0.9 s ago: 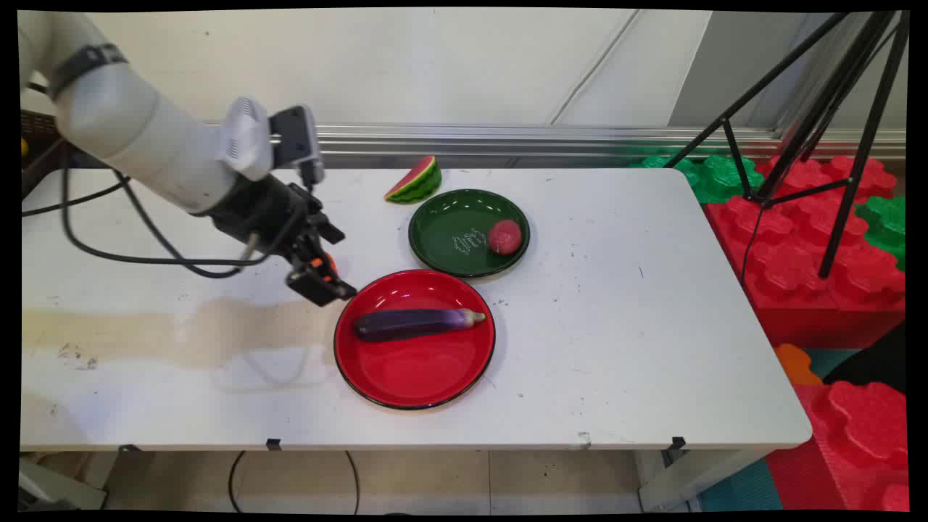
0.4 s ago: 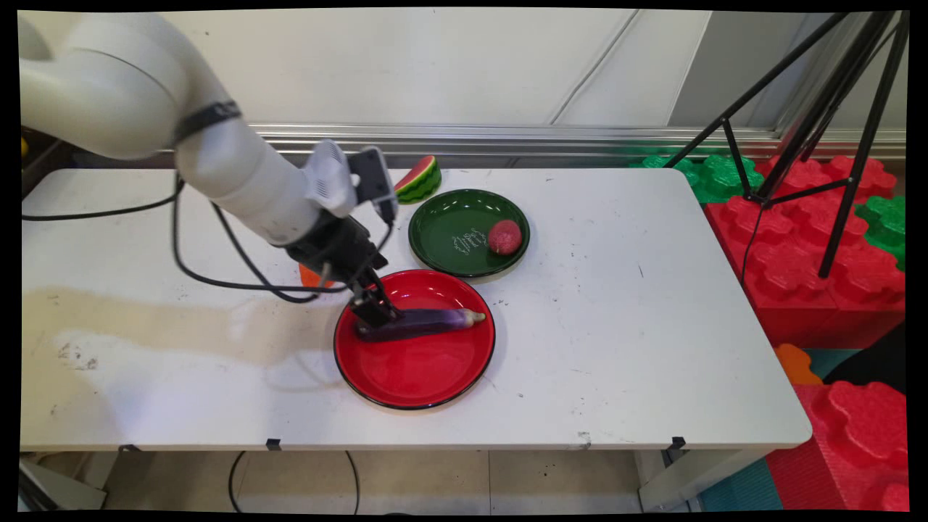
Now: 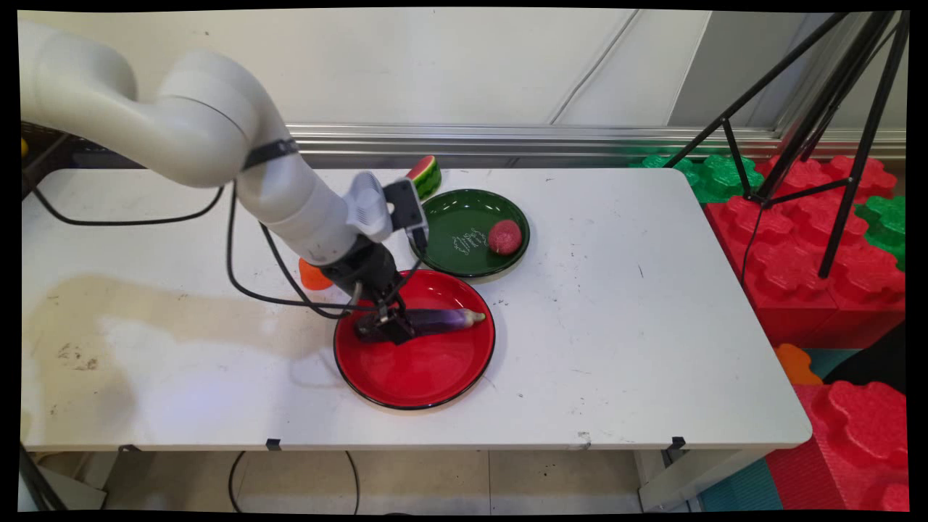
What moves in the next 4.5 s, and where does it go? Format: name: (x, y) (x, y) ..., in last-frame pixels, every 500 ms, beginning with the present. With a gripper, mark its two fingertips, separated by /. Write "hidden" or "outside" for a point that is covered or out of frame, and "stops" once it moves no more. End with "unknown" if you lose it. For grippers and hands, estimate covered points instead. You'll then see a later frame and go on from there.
purple eggplant: (415, 323) (415, 324) (415, 326) (373, 308) (332, 289) (293, 277) (262, 291) (235, 305) (256, 315) (277, 324)
robot gripper: (406, 339)/(400, 286) (412, 347)/(406, 298) (400, 339)/(399, 318) (362, 321)/(361, 298) (325, 302)/(324, 279) (289, 290)/(288, 267) (261, 303)/(258, 280) (236, 315)/(232, 294) (258, 324)/(253, 303) (280, 333)/(274, 313)

